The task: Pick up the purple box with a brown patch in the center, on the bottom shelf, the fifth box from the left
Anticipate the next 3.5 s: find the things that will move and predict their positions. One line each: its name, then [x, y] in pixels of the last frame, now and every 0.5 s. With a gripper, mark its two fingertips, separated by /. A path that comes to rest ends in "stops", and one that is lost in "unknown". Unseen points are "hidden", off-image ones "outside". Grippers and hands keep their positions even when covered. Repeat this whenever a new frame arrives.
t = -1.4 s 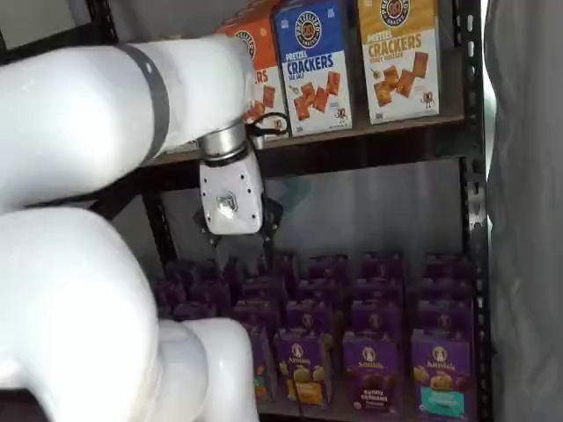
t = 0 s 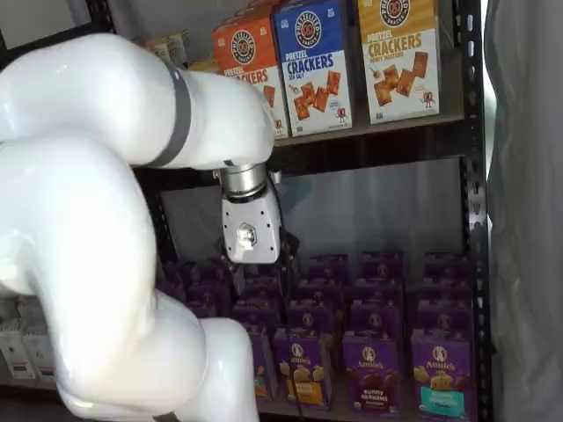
gripper: [243, 287]/[285, 287] [258, 299]/[299, 301] [274, 312]/[314, 312] [283, 322]/[321, 324] [294, 334]/[331, 336] [305, 344]/[341, 345] [310, 345]/[344, 347] [316, 343]/[349, 345]

